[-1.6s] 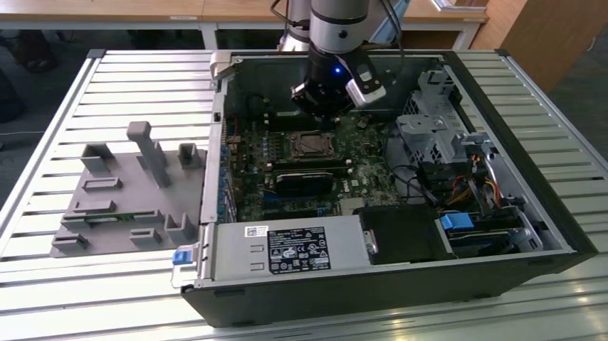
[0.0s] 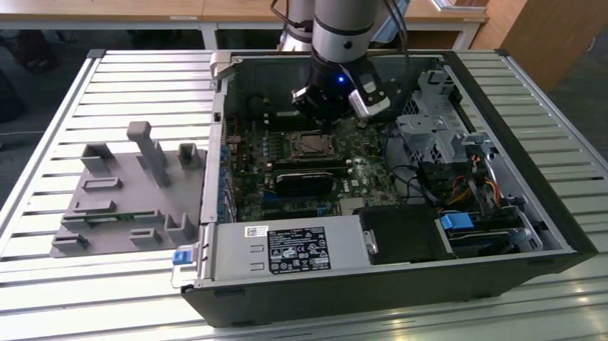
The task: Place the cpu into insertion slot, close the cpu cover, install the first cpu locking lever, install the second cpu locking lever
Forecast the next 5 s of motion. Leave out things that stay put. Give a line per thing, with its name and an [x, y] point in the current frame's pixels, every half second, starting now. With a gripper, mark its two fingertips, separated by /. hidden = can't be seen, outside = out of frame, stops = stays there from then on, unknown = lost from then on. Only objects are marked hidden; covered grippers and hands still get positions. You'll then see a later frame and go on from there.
gripper: [325, 133]/[325, 133] [325, 138]/[325, 138] [324, 142]/[324, 142] [325, 145]/[325, 145] [325, 147]/[325, 147] [319, 149]/[319, 149] [311, 150]/[311, 150] [309, 153]/[309, 153] [308, 155]/[307, 155] [305, 155]/[305, 155] [302, 156]/[301, 156]

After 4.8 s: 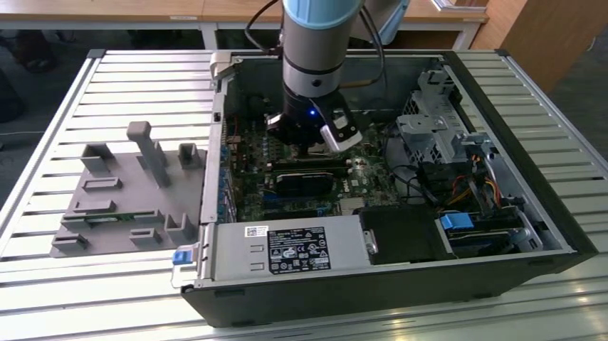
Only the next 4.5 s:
gripper: [303, 155]/[302, 155] [301, 157]/[300, 157] [299, 158]/[299, 158] [299, 159]/[299, 159] [298, 161]/[298, 161] [296, 160]/[296, 160] [294, 161]/[294, 161] stops

